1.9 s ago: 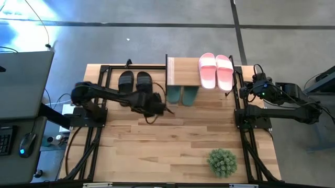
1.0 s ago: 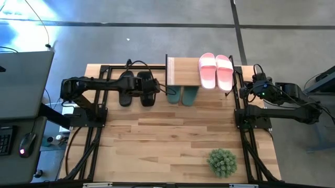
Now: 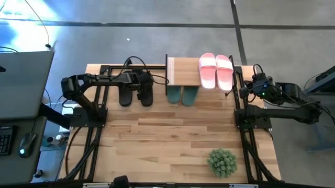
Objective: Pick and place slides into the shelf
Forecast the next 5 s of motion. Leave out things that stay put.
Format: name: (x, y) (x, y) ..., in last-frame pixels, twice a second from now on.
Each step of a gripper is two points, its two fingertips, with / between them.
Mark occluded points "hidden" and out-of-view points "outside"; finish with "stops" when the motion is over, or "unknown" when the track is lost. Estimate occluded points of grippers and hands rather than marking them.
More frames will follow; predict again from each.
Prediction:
black slide sandal: (146, 89) (146, 88) (146, 88) (146, 87) (149, 93) (163, 98) (178, 101) (190, 101) (200, 104) (200, 108) (201, 112)
robot's left gripper: (143, 80)/(144, 86) (145, 80)/(146, 85) (143, 77)/(144, 81) (144, 78)/(144, 79) (147, 81)/(147, 81) (163, 91)/(163, 91) (179, 89)/(179, 89) (194, 92)/(194, 92) (204, 94)/(204, 94) (205, 104)/(205, 104) (206, 109)/(206, 109)

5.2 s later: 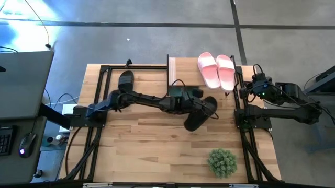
robot's left gripper: (205, 105)/(205, 105) (209, 108)/(209, 108) (209, 108)/(209, 108) (208, 107)/(208, 107) (209, 107)/(207, 111) (208, 110)/(205, 118) (184, 109)/(183, 115) (168, 101)/(168, 102) (161, 86)/(161, 86) (154, 84)/(154, 84) (150, 89)/(150, 89)
robot's right gripper: (243, 82)/(243, 82) (243, 83)/(243, 83) (243, 83)/(243, 83) (243, 83)/(243, 83) (242, 83)/(242, 83) (242, 84)/(242, 84) (235, 85)/(235, 85) (227, 86)/(227, 86) (220, 88)/(220, 88) (214, 94)/(214, 94) (210, 102)/(210, 102)

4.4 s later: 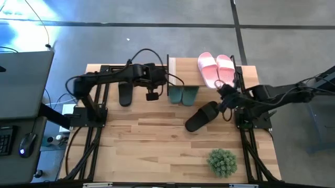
black slide sandal: (203, 116) (203, 116) (203, 116) (203, 116) (203, 116) (204, 115) (208, 114) (214, 114) (221, 115) stops
robot's left gripper: (155, 83)/(156, 83) (150, 87)/(150, 87) (144, 87)/(144, 87) (141, 89)/(142, 89) (143, 92)/(143, 93) stops
robot's right gripper: (217, 91)/(217, 91) (211, 99)/(211, 99) (201, 116)/(201, 115) (195, 121)/(199, 117) (203, 118)/(206, 114) (210, 116)/(213, 112) (213, 112)/(213, 111) (220, 107)/(220, 107) (227, 108)/(227, 108) (228, 107)/(228, 107) (228, 105)/(228, 105)

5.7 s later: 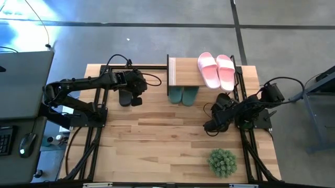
robot's right gripper: (226, 106)/(226, 106) (225, 107)/(227, 104) (220, 109)/(223, 107) (217, 125)/(220, 123) (216, 132)/(216, 132) (219, 136)/(219, 136) (222, 131)/(222, 131) (220, 123)/(220, 123) (220, 125)/(220, 125) (215, 120)/(215, 120) (214, 119)/(214, 119)

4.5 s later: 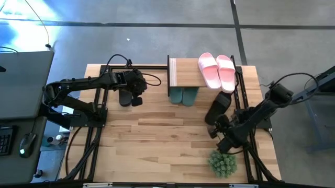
black slide sandal: (218, 108) (218, 108) (218, 108) (219, 107) (220, 107) (221, 107) (221, 107) (221, 107) (221, 105) (221, 102) (221, 99)
robot's right gripper: (215, 120)/(215, 120) (213, 120)/(213, 120) (204, 117)/(204, 117) (201, 115)/(201, 115) (207, 120)/(207, 120) (212, 121)/(212, 121) (214, 130)/(214, 130) (218, 134)/(218, 134) (219, 129)/(219, 129) (220, 122)/(220, 122) (220, 120)/(220, 120)

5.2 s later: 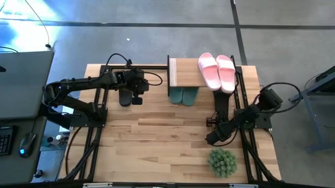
black slide sandal: (221, 98) (222, 93) (222, 91) (222, 89) stops
robot's left gripper: (148, 90)/(148, 90) (148, 90)/(148, 90) (148, 90)/(148, 90) (148, 90)/(148, 90) (148, 90)/(148, 90) (148, 90)/(148, 90) (148, 90)/(148, 90) (147, 90)/(147, 90) (148, 92)/(148, 93) (145, 90)/(145, 90) (133, 76)/(133, 76)
robot's right gripper: (219, 118)/(219, 118) (220, 112)/(220, 112) (221, 110)/(221, 110) (220, 107)/(220, 107) (221, 106)/(221, 106) (221, 108)/(221, 108) (219, 111)/(219, 111) (208, 116)/(208, 116) (193, 113)/(193, 113) (210, 102)/(210, 102) (213, 100)/(213, 100)

